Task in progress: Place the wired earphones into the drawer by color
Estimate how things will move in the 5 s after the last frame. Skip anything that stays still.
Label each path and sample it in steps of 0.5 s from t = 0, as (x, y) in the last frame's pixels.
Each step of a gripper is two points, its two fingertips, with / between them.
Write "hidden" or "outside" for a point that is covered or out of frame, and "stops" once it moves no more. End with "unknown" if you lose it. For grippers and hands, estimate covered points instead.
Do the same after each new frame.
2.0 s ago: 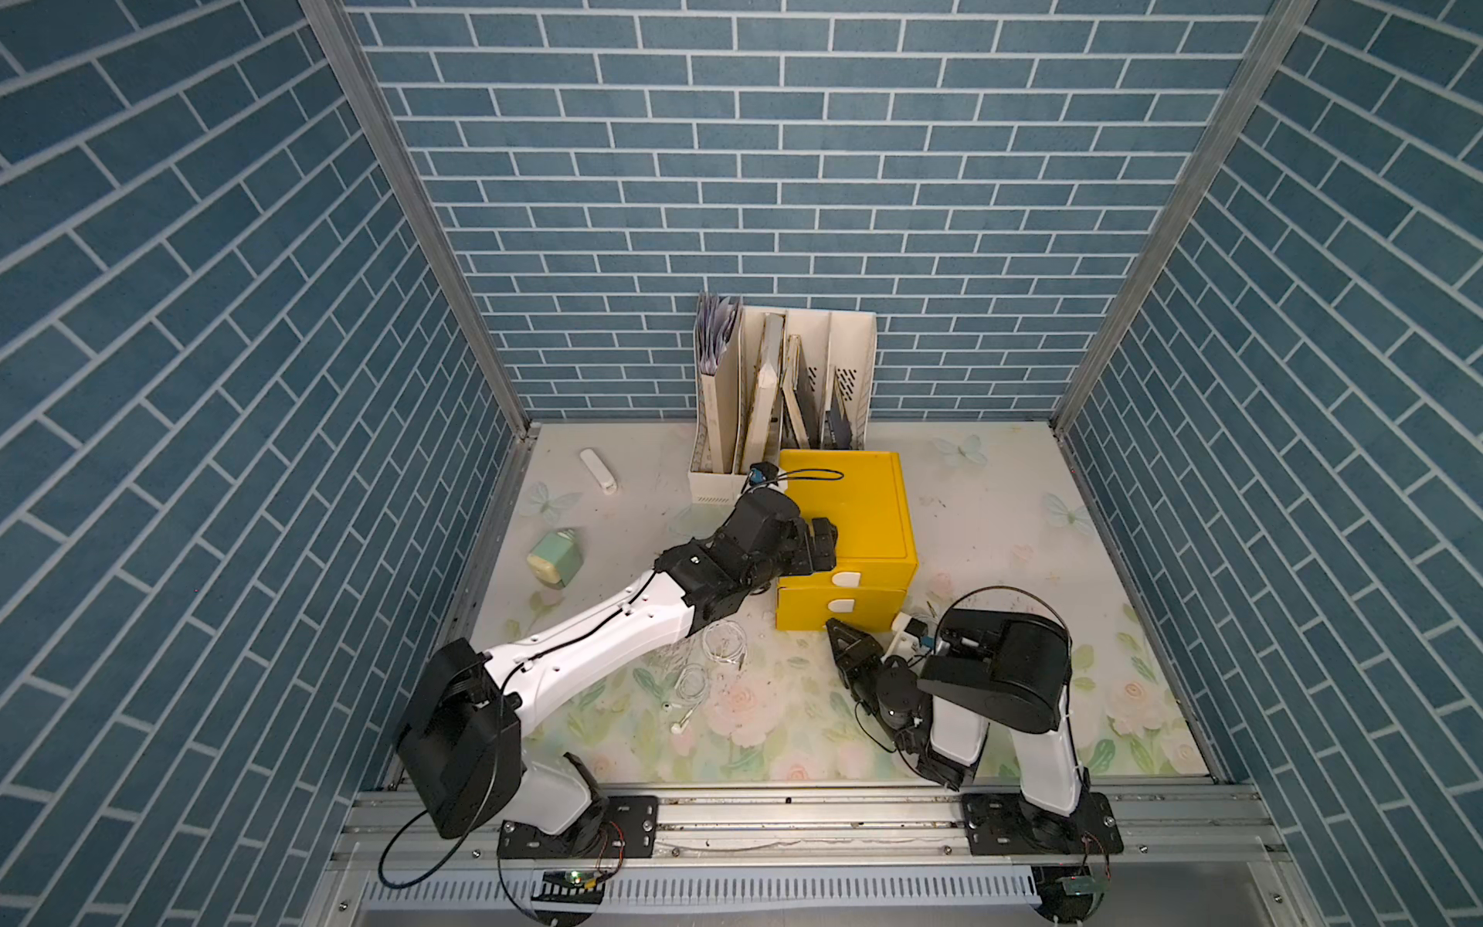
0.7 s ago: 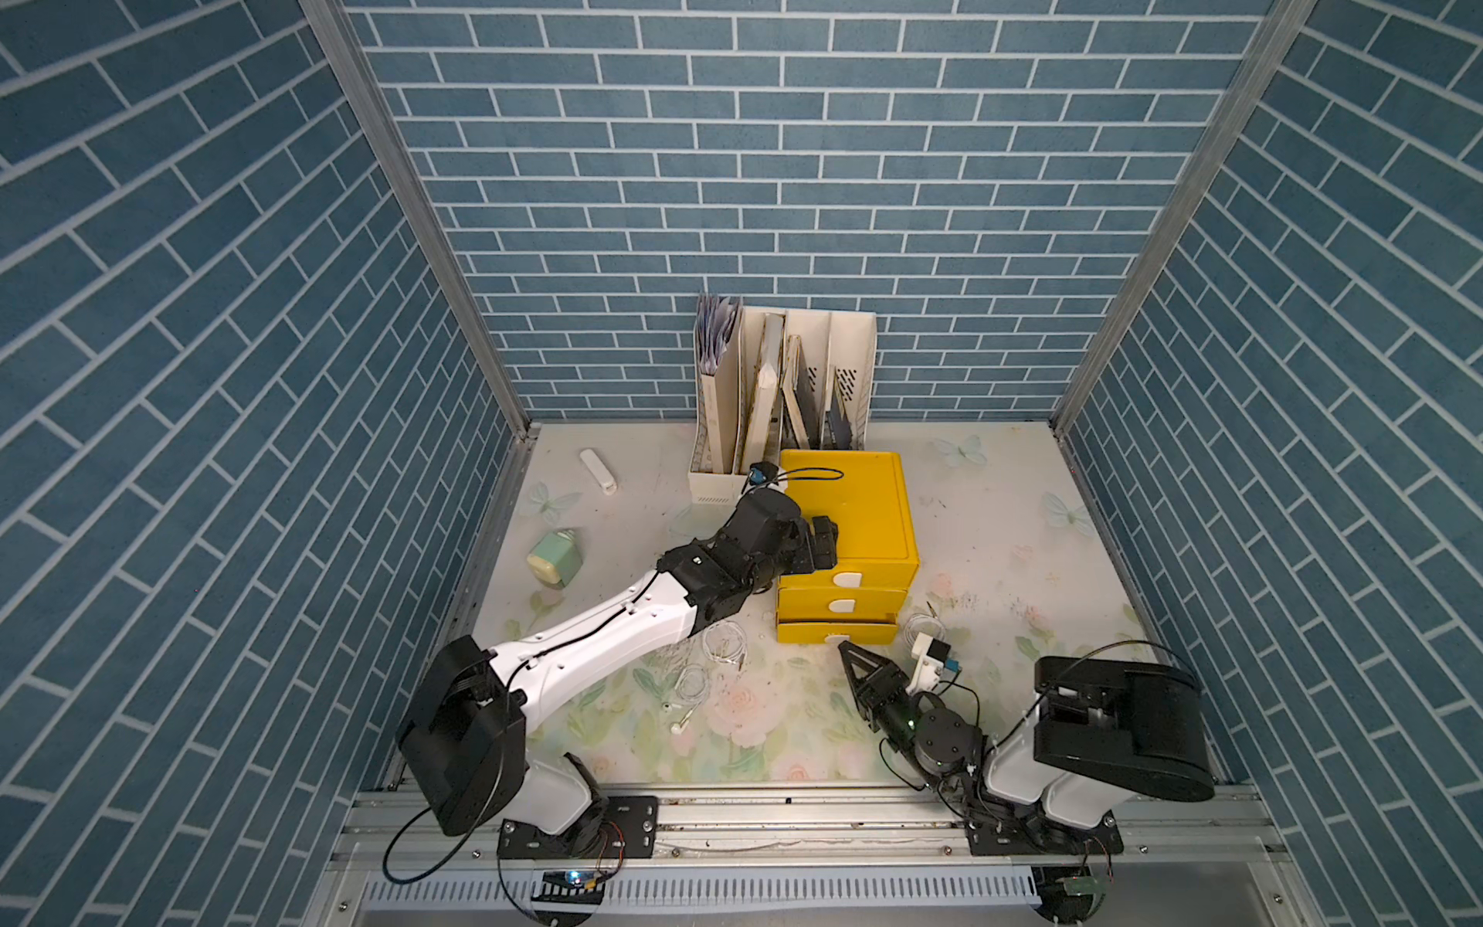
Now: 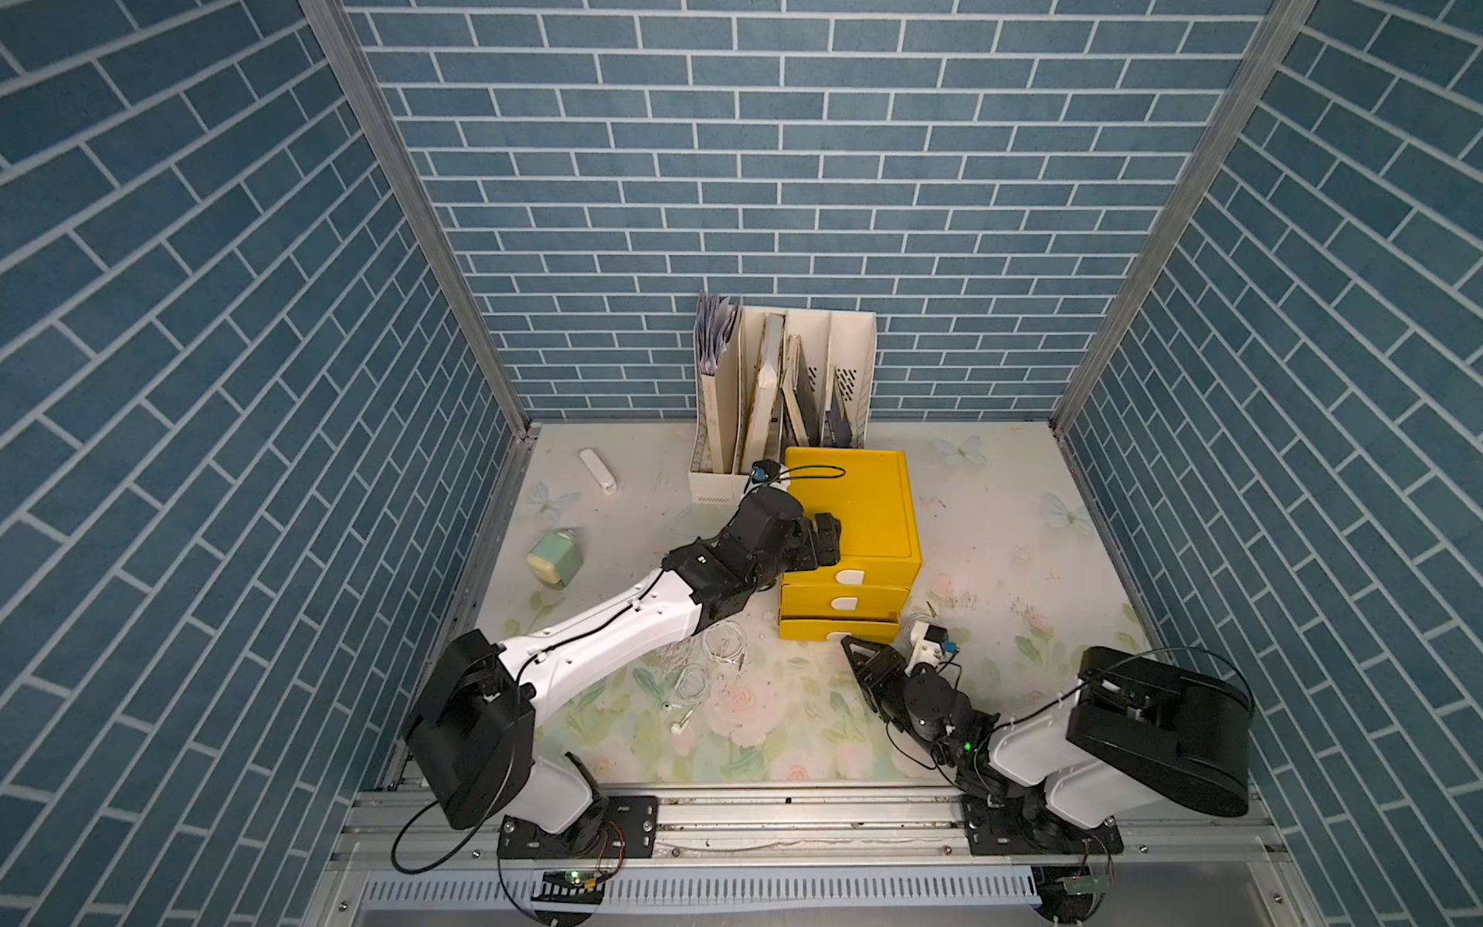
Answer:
robot's right gripper: (846, 639)/(853, 655) (838, 637)/(846, 657) (836, 628)/(843, 649) (844, 626)/(851, 640) (846, 623)/(849, 631) (846, 621)/(851, 632) (816, 615)/(825, 635) (828, 616)/(836, 635) (838, 616)/(844, 630) (839, 619)/(844, 629) (848, 635)/(852, 643)

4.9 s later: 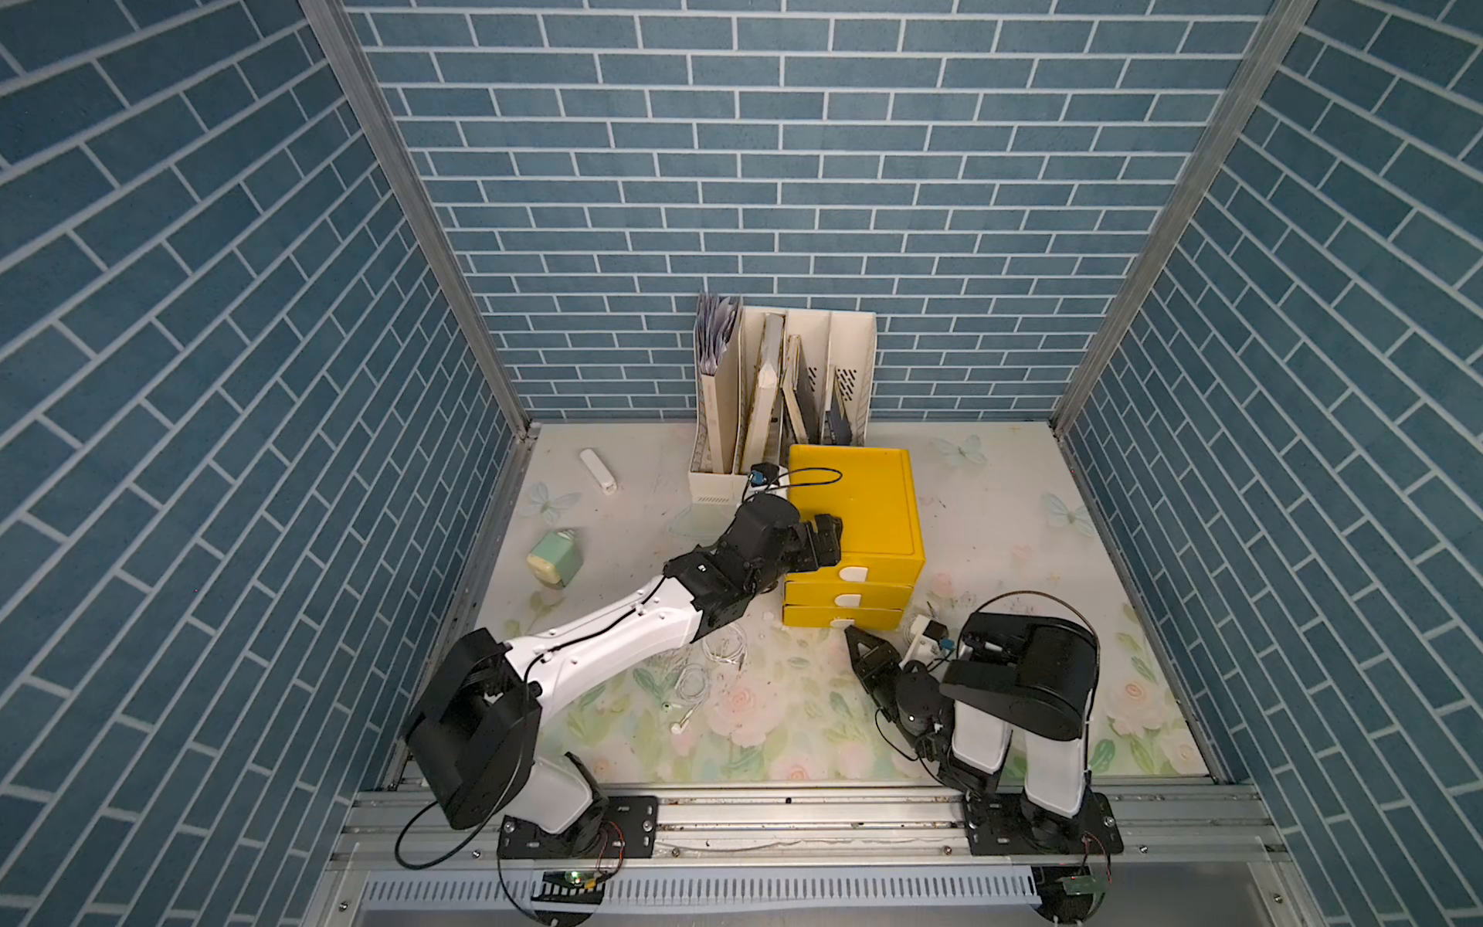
robot's left gripper: (787, 533)/(840, 528) (787, 533)/(840, 528) (787, 534)/(840, 529) (787, 533)/(840, 528) (787, 532)/(840, 527) (787, 532)/(840, 526) (788, 532)/(841, 527) (788, 530)/(842, 524) (780, 529)/(839, 527) (772, 500)/(830, 499) (762, 500)/(819, 501)
robot's right gripper: (849, 629)/(853, 636) (844, 622)/(853, 639) (833, 615)/(839, 635) (835, 614)/(840, 629) (836, 615)/(840, 625) (852, 639)/(856, 646) (860, 616)/(867, 634) (921, 584)/(917, 594) (970, 600)/(972, 605) (909, 544)/(911, 546) (864, 521)/(865, 523)

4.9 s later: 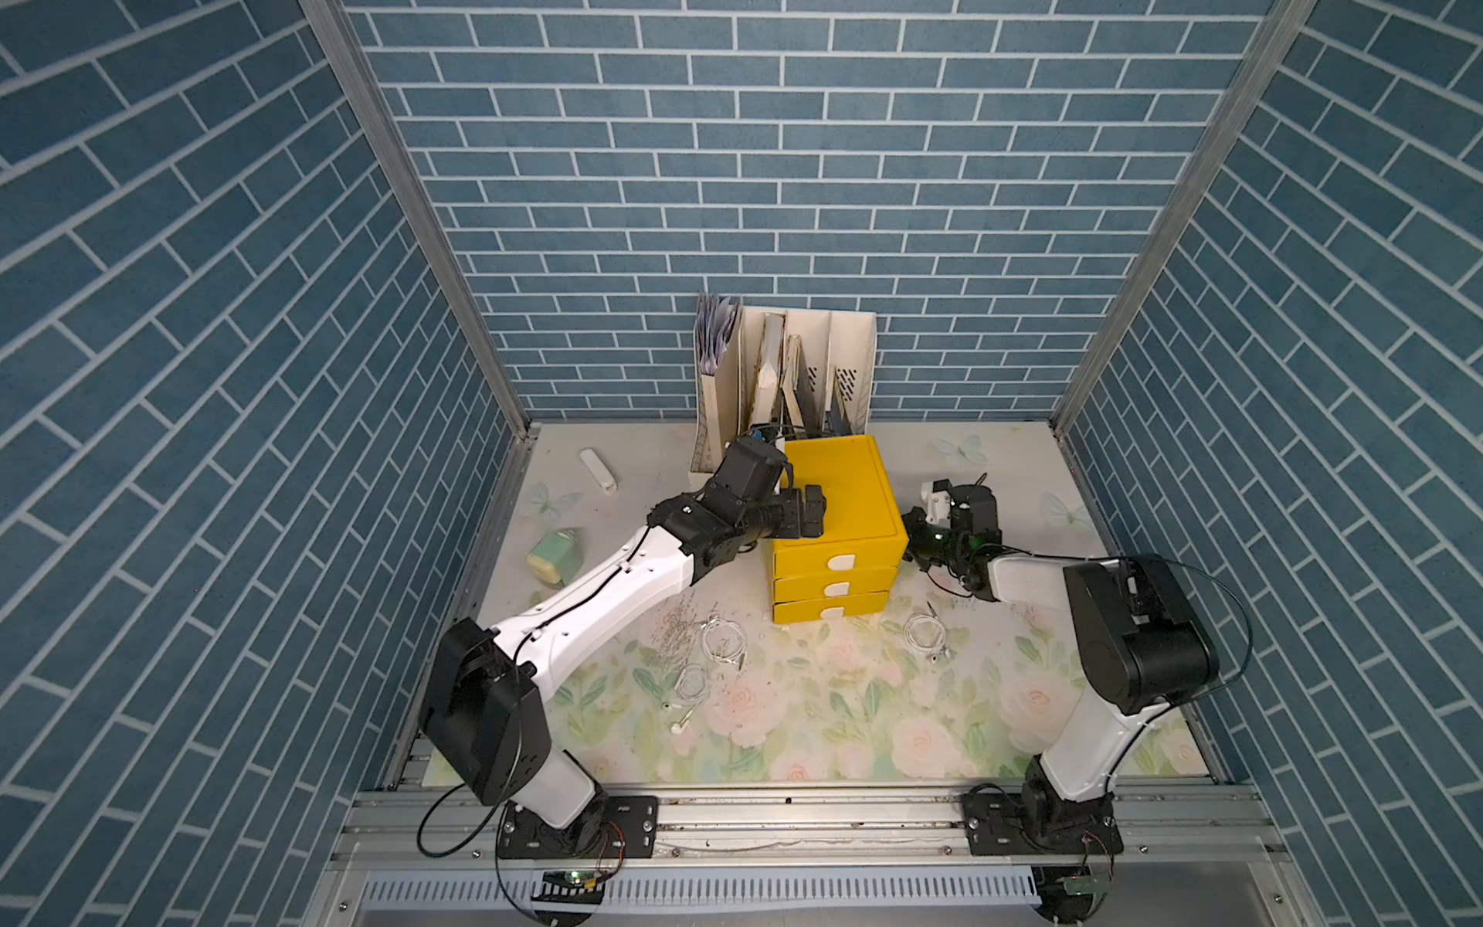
robot's right gripper: (871, 527)/(872, 528) (920, 541)/(927, 554) (888, 608)/(891, 627) (847, 630)/(848, 652) (826, 619)/(829, 643) (823, 605)/(824, 628) (824, 597)/(825, 617) (822, 600)/(822, 609) (829, 613)/(829, 615) (836, 610)/(835, 627) (837, 610)/(840, 627)

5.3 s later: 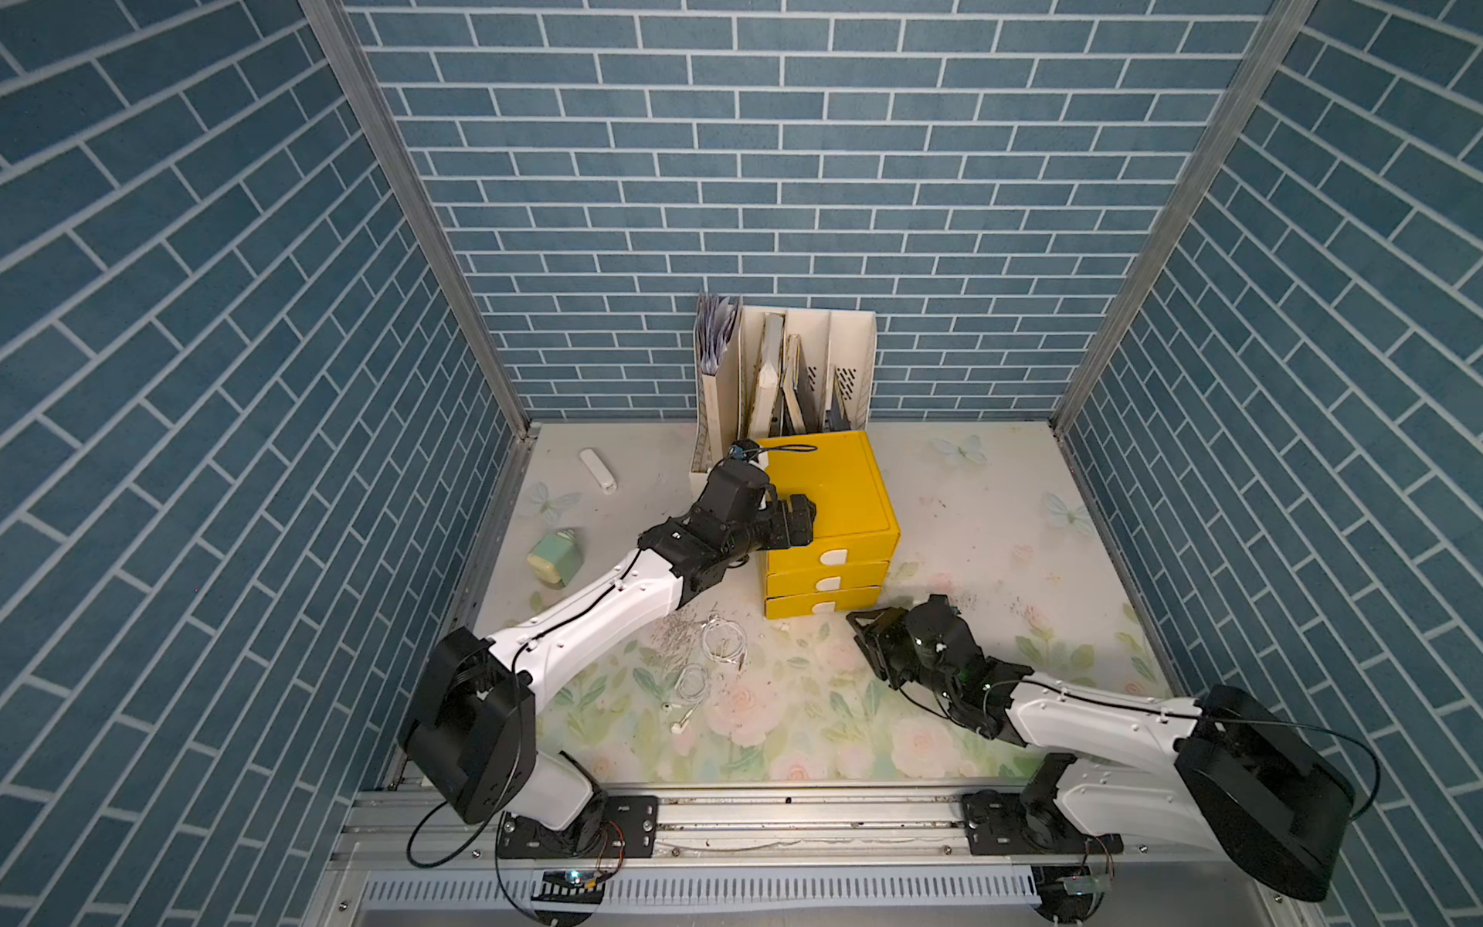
yellow drawer with white tab: (820, 579) (822, 579) (823, 579) (823, 580) (827, 583) (835, 604) (840, 630) stops
robot's left gripper: (762, 515)/(815, 511) (763, 515)/(815, 511) (764, 516)/(816, 512) (764, 516)/(816, 512) (763, 514)/(815, 510) (769, 516)/(821, 512) (773, 514)/(824, 510) (762, 513)/(816, 509) (727, 483)/(788, 479) (698, 604)/(762, 598) (715, 613)/(778, 607)
robot's right gripper: (849, 617)/(855, 636) (833, 613)/(840, 632) (831, 600)/(839, 622) (829, 600)/(835, 619) (828, 605)/(828, 606) (848, 640)/(848, 641) (853, 682)/(853, 683) (867, 671)/(877, 699) (937, 576)/(957, 602) (942, 588)/(963, 599) (937, 626)/(956, 631)

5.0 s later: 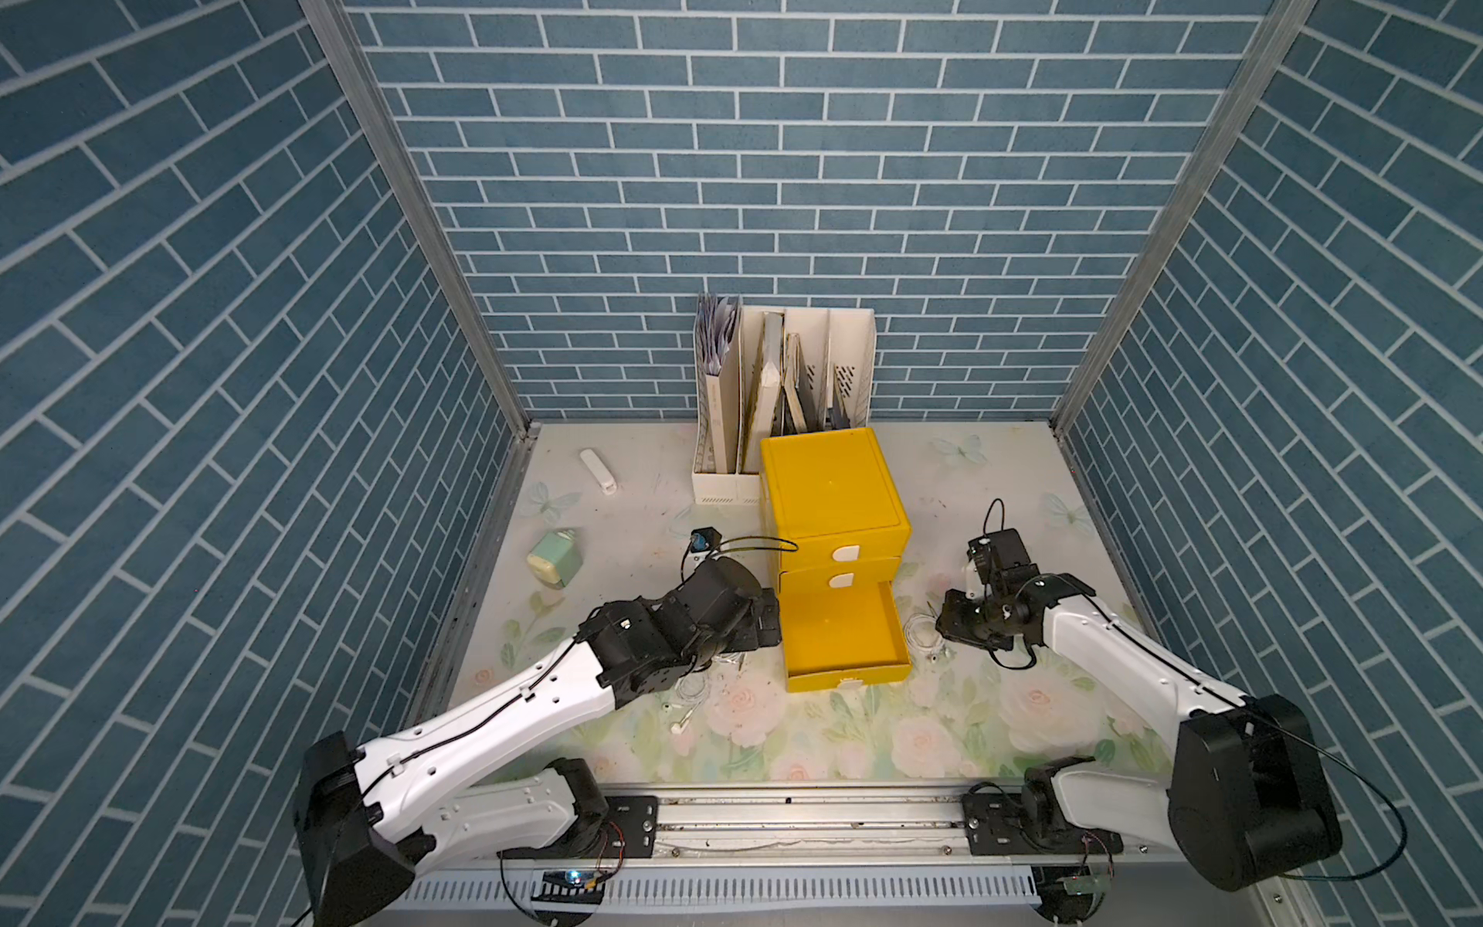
coiled white wired earphones: (927, 628) (927, 628) (927, 628) (922, 621) (930, 602) (897, 611) (868, 625) (870, 634) stops
robot's left gripper: (715, 613)/(778, 607) (719, 612)/(782, 606) (718, 614)/(780, 608) (715, 613)/(778, 608) (706, 612)/(769, 606) (696, 614)/(760, 607) (683, 639)/(744, 630) (681, 646)/(741, 635) (677, 673)/(736, 657) (665, 675)/(708, 663) (663, 683)/(696, 676)
robot's right gripper: (937, 626)/(956, 631) (941, 629)/(957, 632) (935, 625)/(951, 627) (937, 618)/(938, 618) (953, 598)/(955, 598) (918, 600)/(920, 600) (878, 618)/(879, 618) (891, 625)/(893, 625) (887, 624)/(898, 625) (889, 608)/(903, 610) (891, 611)/(905, 612)

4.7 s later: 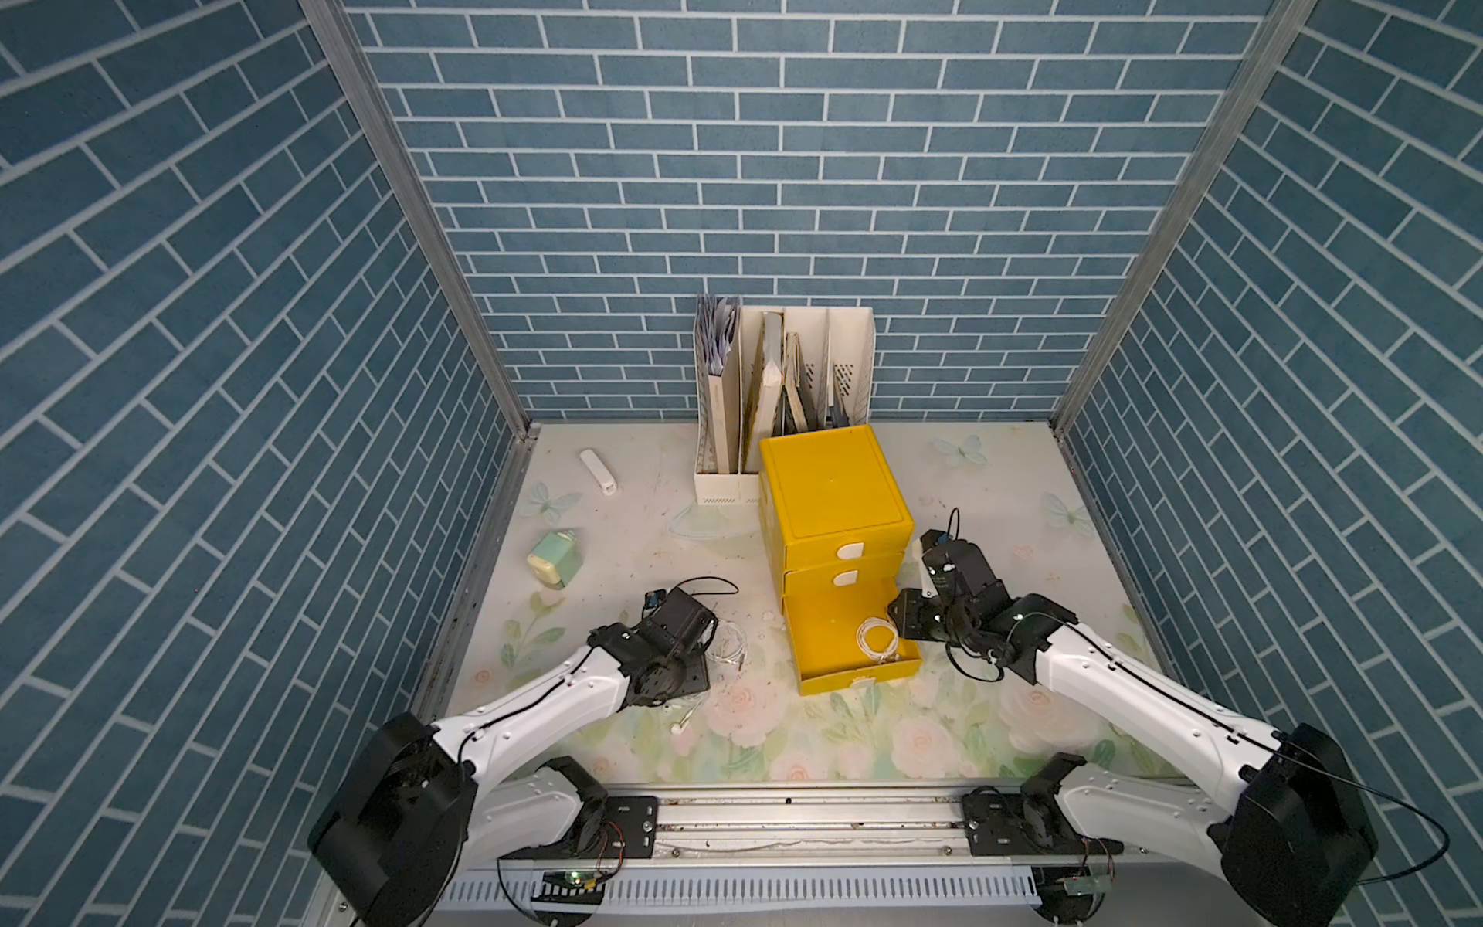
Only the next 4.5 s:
coiled white wired earphones: (686, 691) (686, 691) (686, 691) (692, 685) (713, 647) (765, 617) (811, 610) (832, 611) (845, 610) (844, 615)
robot's left gripper: (665, 680)/(700, 672) (665, 682)/(694, 676) (673, 680)/(687, 677) (680, 678)/(686, 677) (694, 643)/(698, 642) (744, 600)/(748, 599) (805, 600)/(809, 599) (821, 604)/(826, 604) (833, 600)/(837, 600) (843, 601)/(846, 601)
robot's right gripper: (889, 608)/(903, 610) (891, 611)/(905, 613) (890, 612)/(904, 613) (890, 612)/(904, 613) (893, 607)/(907, 608) (903, 597)/(919, 598) (916, 598)/(932, 601) (927, 599)/(944, 603) (928, 610)/(945, 613) (929, 612)/(946, 615)

